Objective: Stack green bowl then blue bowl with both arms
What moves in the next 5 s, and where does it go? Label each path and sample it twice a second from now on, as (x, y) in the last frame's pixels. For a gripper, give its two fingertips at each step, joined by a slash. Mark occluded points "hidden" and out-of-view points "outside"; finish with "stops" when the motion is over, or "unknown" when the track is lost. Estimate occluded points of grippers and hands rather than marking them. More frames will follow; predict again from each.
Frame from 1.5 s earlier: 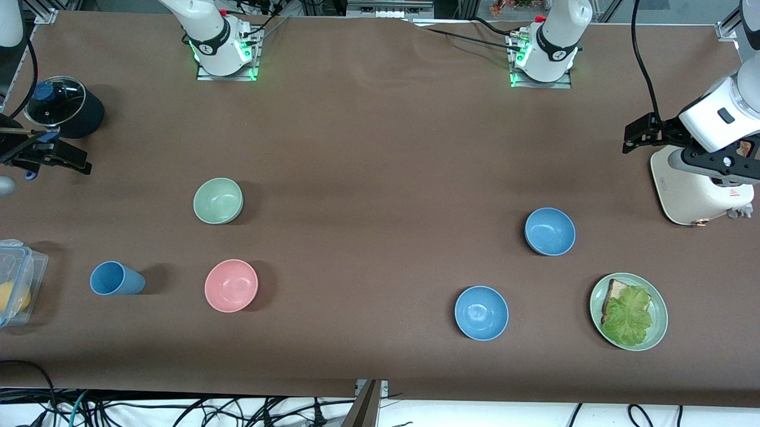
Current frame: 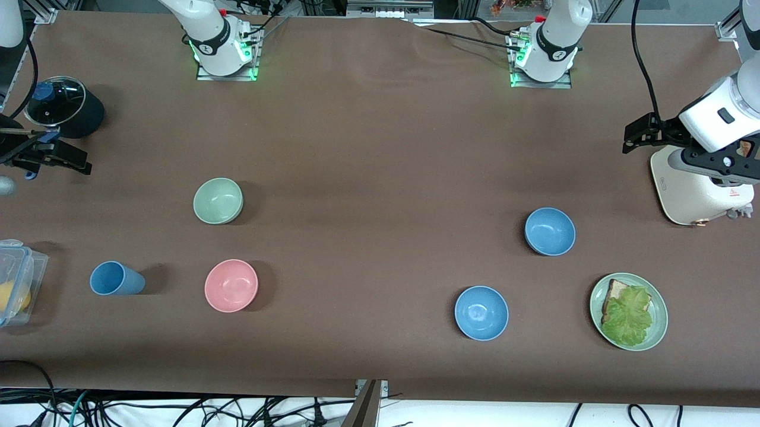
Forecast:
robot's right gripper: (40, 169)/(88, 170) (40, 169)/(88, 170) (40, 169)/(88, 170) (51, 175)/(97, 176) (89, 184)/(130, 185) (133, 198)/(167, 199) (164, 197)/(194, 200) (174, 194)/(203, 196) (184, 194)/(210, 196) (197, 194)/(208, 194) (206, 198)/(208, 198)

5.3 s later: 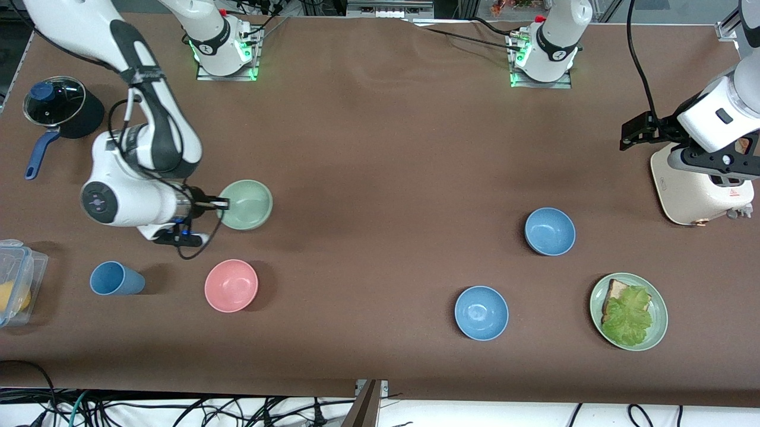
green bowl: (245, 204) (330, 207) (388, 206) (412, 199) stops
robot's left gripper: (623, 146)/(669, 153) (622, 145)/(669, 153) (621, 145)/(667, 153) (621, 145)/(667, 153) (621, 145)/(667, 153) (621, 145)/(667, 153) (621, 145)/(667, 153) (629, 148)/(675, 154) (615, 165)/(657, 171) (588, 204)/(626, 209) (568, 223)/(601, 225)
robot's right gripper: (226, 203)/(228, 203) (314, 200)/(317, 201) (373, 201)/(375, 202) (392, 191)/(394, 192) (398, 188)/(400, 189) (394, 190)/(408, 195) (354, 193)/(387, 201) (234, 225)/(269, 223) (116, 218)/(156, 218) (44, 185)/(97, 189) (27, 170)/(80, 173)

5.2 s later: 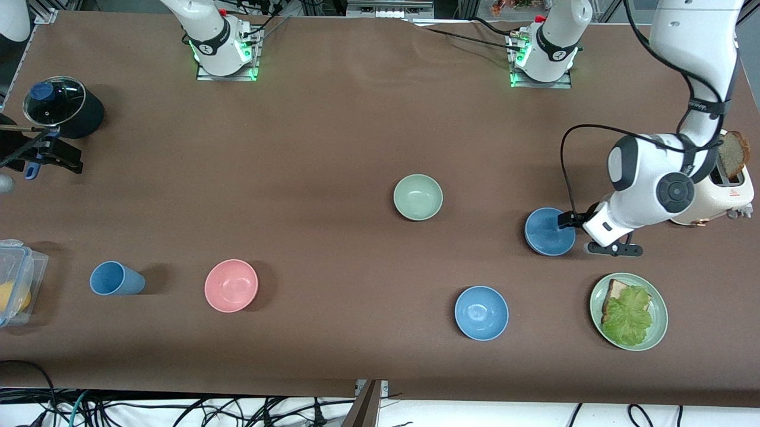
blue bowl: (550, 231) (550, 231) (545, 230) (533, 220) (484, 202) (438, 192) (426, 194) (418, 196) stops
robot's left gripper: (561, 224)/(592, 227) (550, 228)/(575, 230) (558, 231)/(562, 231) (557, 224)/(560, 225) (501, 203)/(504, 203) (445, 196)/(447, 196) (440, 200)/(442, 201) (435, 197)/(438, 198) (431, 197)/(445, 199) (456, 208)/(485, 210) (568, 186)/(603, 186)
robot's right gripper: (25, 167)/(79, 169) (43, 167)/(92, 167) (48, 169)/(97, 168) (55, 169)/(103, 170) stops

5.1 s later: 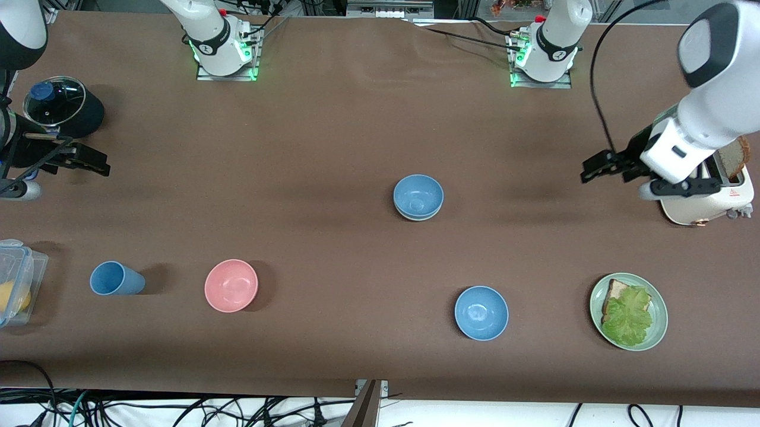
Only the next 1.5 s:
robot's left gripper: (583, 177)/(621, 176) (618, 150)/(665, 145) (625, 154)/(671, 146) (626, 154)/(671, 147)

